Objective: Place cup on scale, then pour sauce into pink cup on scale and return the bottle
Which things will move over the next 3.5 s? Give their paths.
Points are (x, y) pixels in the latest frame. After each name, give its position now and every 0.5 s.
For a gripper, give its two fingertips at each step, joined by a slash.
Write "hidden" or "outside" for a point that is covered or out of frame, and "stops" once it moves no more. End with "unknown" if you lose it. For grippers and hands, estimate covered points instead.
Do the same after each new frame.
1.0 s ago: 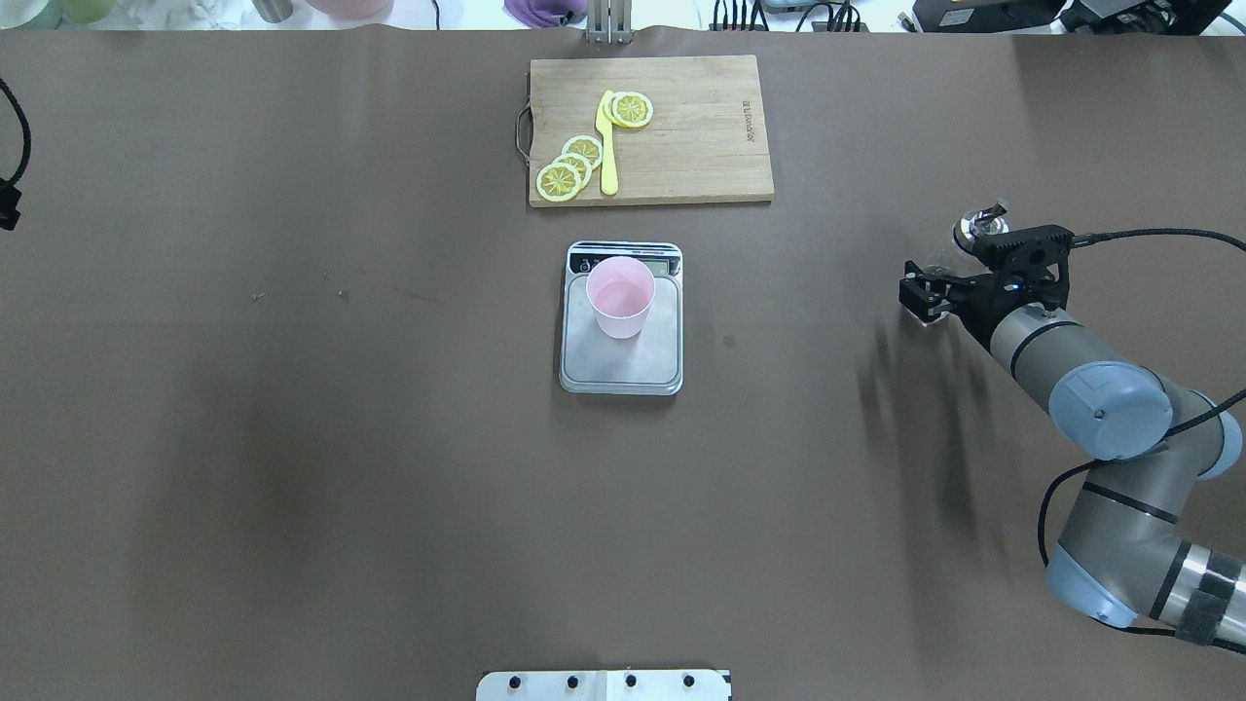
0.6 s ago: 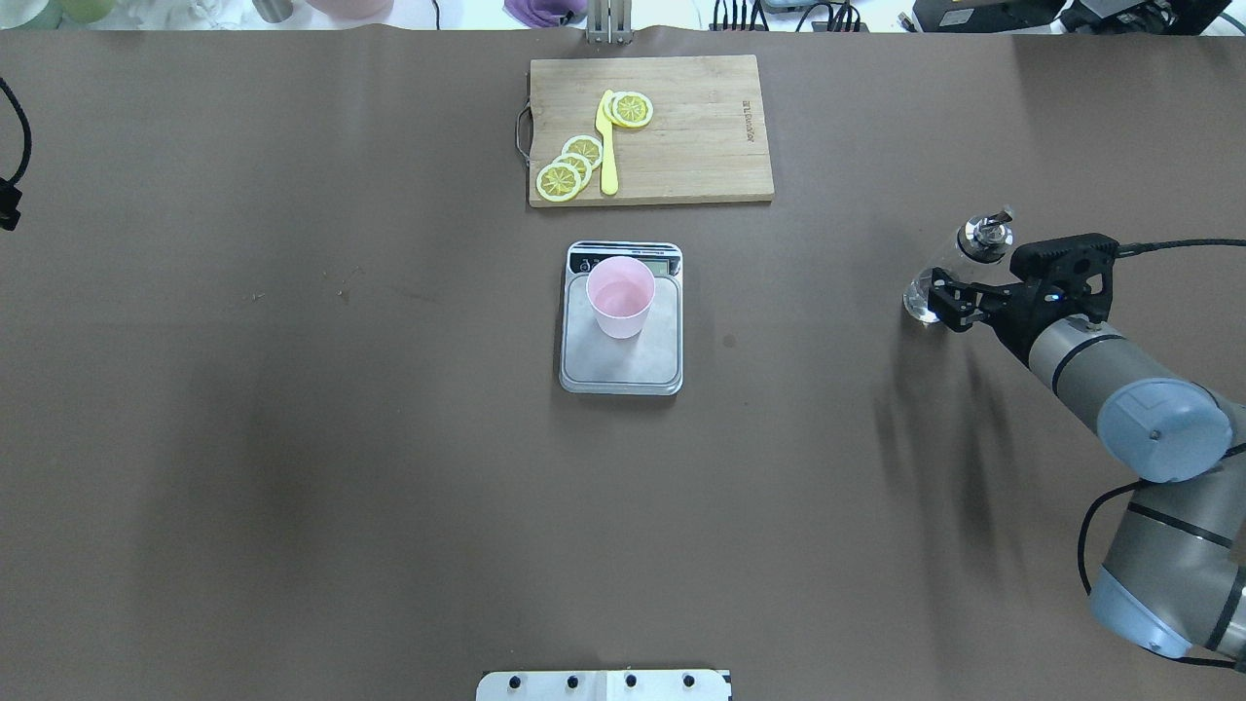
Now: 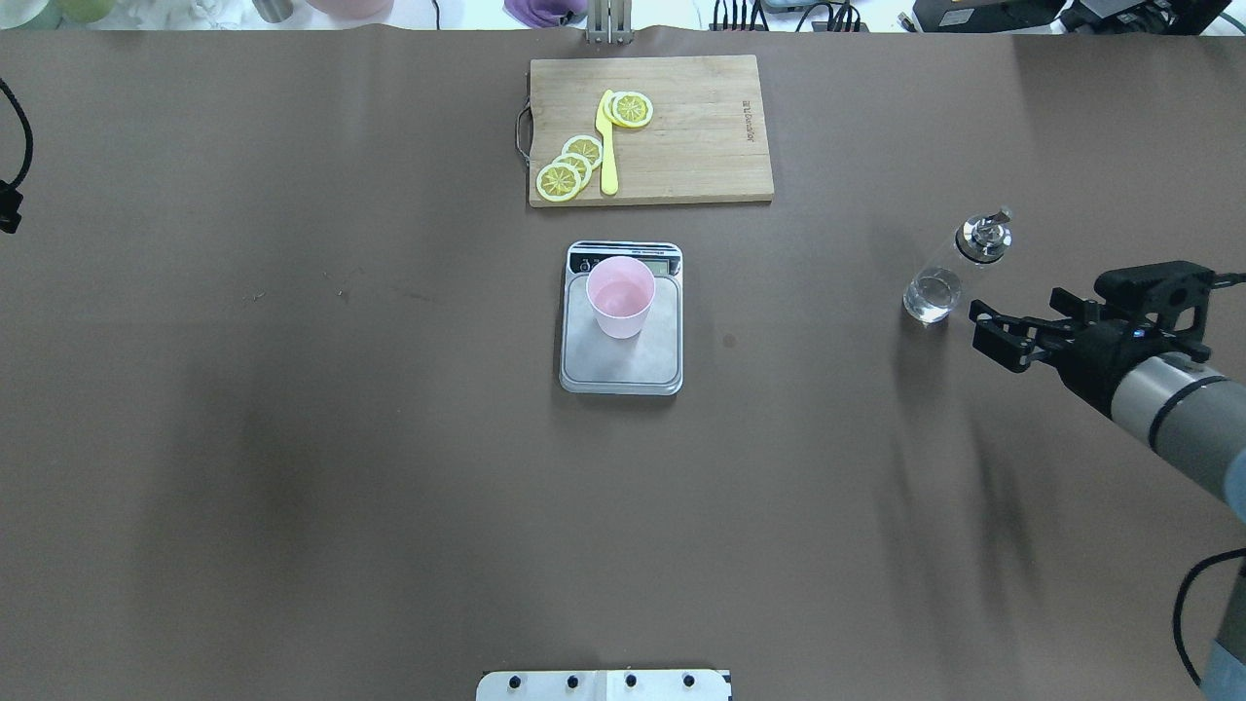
robot's left gripper: outside/(7, 225) outside/(8, 226) outside/(9, 224) outside/(10, 223) outside/(2, 224) outside outside outside
robot's right gripper: (973, 306)/(1048, 295) (1051, 301)/(1123, 290) (1217, 183)/outside outside outside outside outside outside

